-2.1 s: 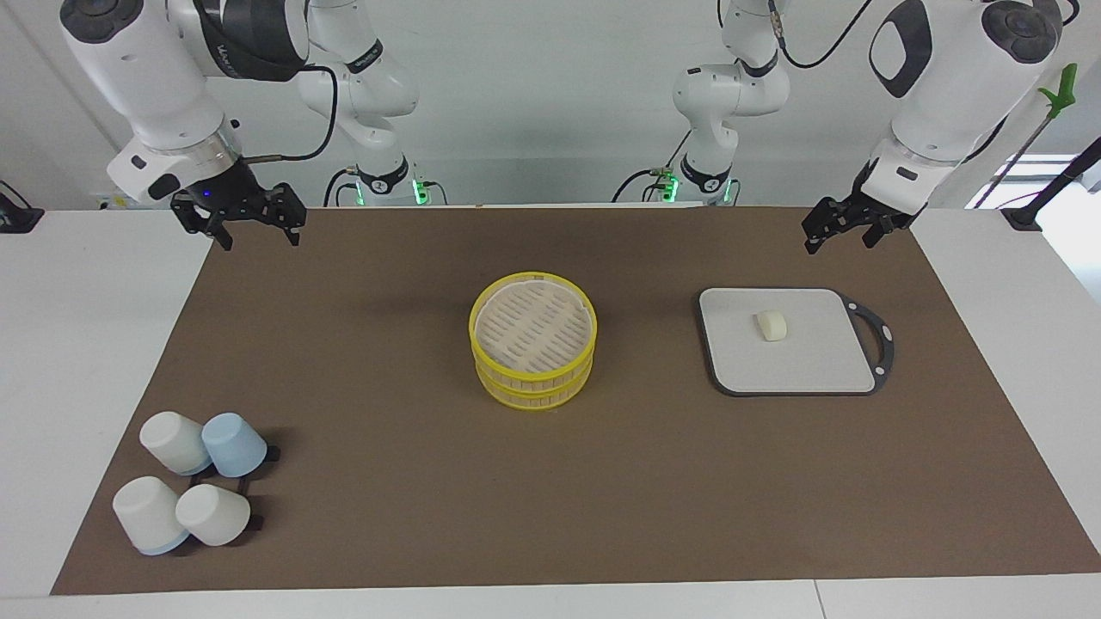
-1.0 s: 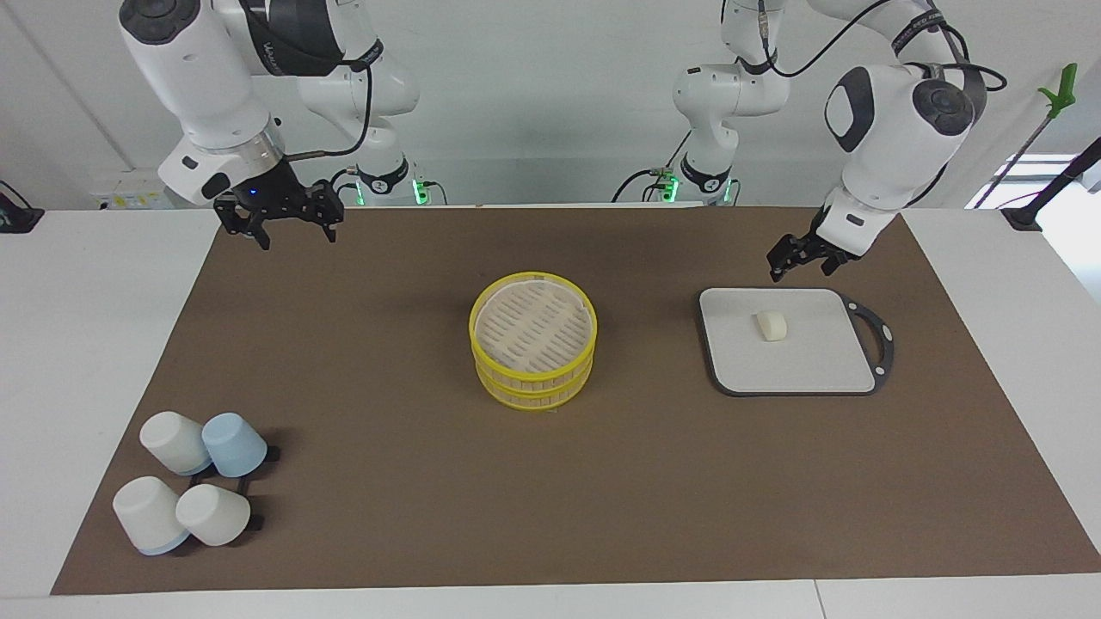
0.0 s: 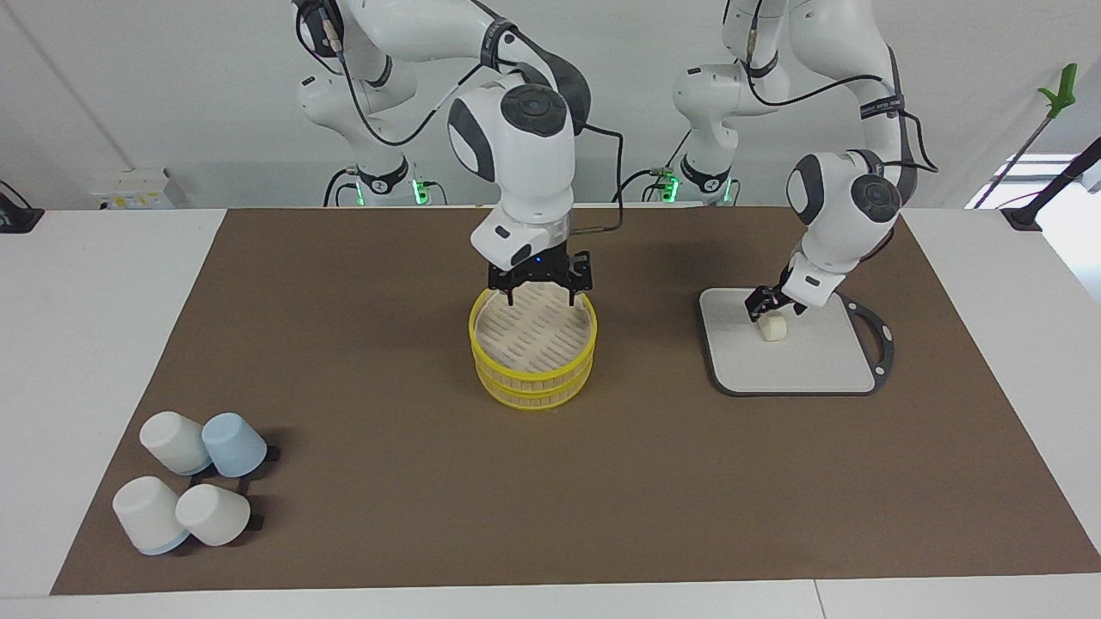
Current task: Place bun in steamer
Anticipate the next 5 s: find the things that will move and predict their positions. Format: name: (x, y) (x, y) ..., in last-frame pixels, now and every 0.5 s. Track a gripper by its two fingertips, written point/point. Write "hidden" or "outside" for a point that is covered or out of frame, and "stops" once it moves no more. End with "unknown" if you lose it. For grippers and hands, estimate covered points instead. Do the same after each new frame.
yellow steamer lid: (533, 332) (533, 332) (533, 332) (533, 332) (535, 332) (506, 323) (456, 308) (311, 334) (258, 346) (273, 340) (285, 332)
small white bun: (772, 325) (772, 325) (774, 327) (776, 324) (752, 315) (722, 311) (702, 309) (624, 320) (535, 342) stops
robot's left gripper: (755, 320)/(796, 313) (755, 326)/(795, 319) (761, 329)/(775, 327) (770, 323)/(778, 322) (747, 313)/(755, 311) (707, 309)/(716, 306) (689, 309)/(698, 306) (603, 322)/(613, 319) (525, 341)/(536, 338) (527, 345)/(539, 342) (516, 341)/(547, 333)
robot's right gripper: (514, 304)/(569, 305) (567, 320)/(619, 320) (578, 319)/(628, 319) (576, 324)/(625, 324) (592, 322)/(612, 322) (591, 321)/(596, 321) (524, 295)/(530, 295) (379, 313)/(385, 313) (330, 319)/(337, 318) (345, 315)/(352, 314) (360, 311)/(367, 310)

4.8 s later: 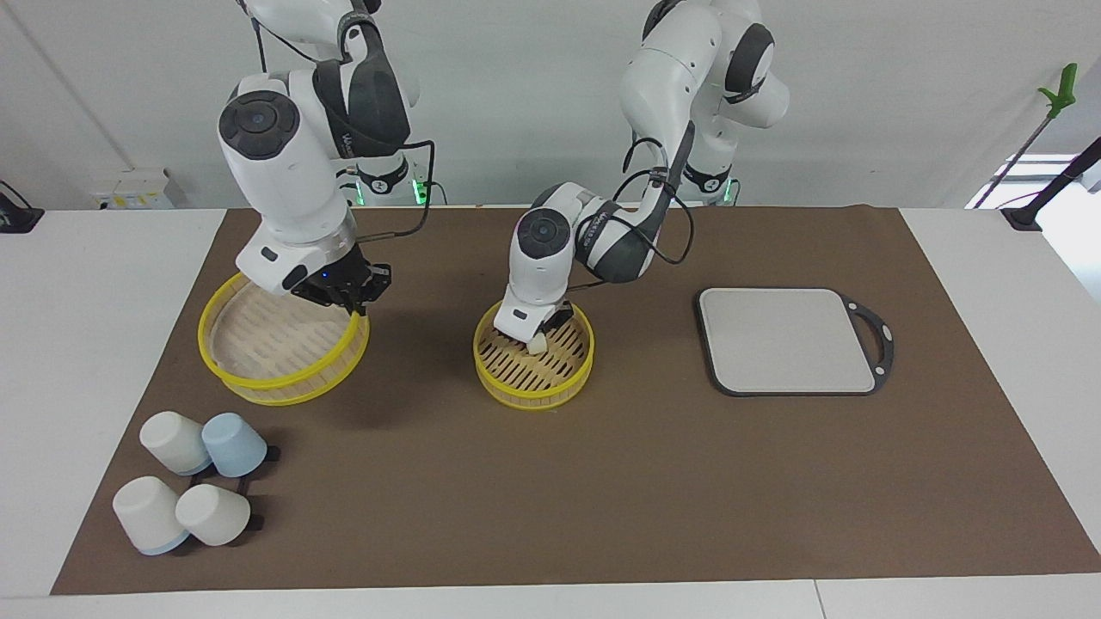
yellow steamer lid: (282, 334) (289, 329) (316, 323) (379, 311) (485, 306) (527, 320) (529, 327) stops
robot's left gripper: (522, 342)/(540, 337) (515, 343)/(558, 329) (583, 343)/(625, 321) (730, 320)/(771, 295) (825, 247)/(867, 231) (819, 235)/(863, 225) (821, 247)/(869, 239) (833, 248)/(879, 238) (832, 248)/(879, 238) (819, 252)/(869, 244) (821, 252)/(870, 244)
robot's right gripper: (355, 312)/(361, 312) (361, 310)/(367, 309) (361, 313)/(368, 312) (449, 288)/(455, 288) (554, 307)/(559, 308) (591, 316)/(597, 317) (588, 330)/(593, 331) stops

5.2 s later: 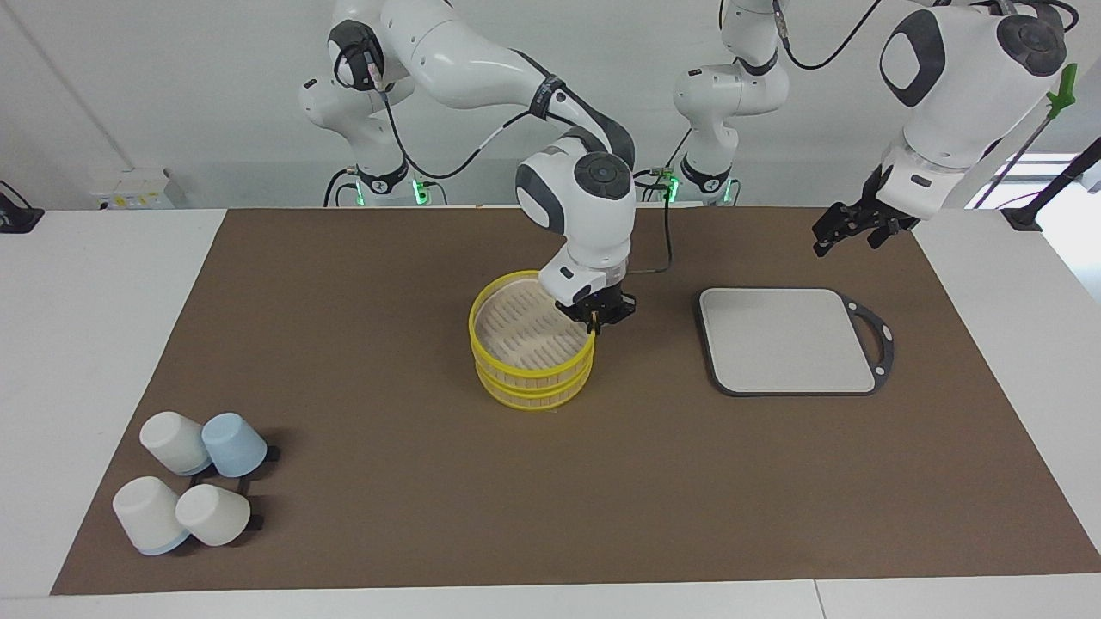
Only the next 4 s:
robot's right gripper: (590, 332)/(595, 333) (590, 332)/(595, 333) (576, 332)/(604, 334) (566, 325)/(609, 329) (466, 320)/(522, 313) (339, 297)/(401, 285) (257, 256)/(318, 254) (226, 262)/(288, 263) (228, 261)/(289, 261)

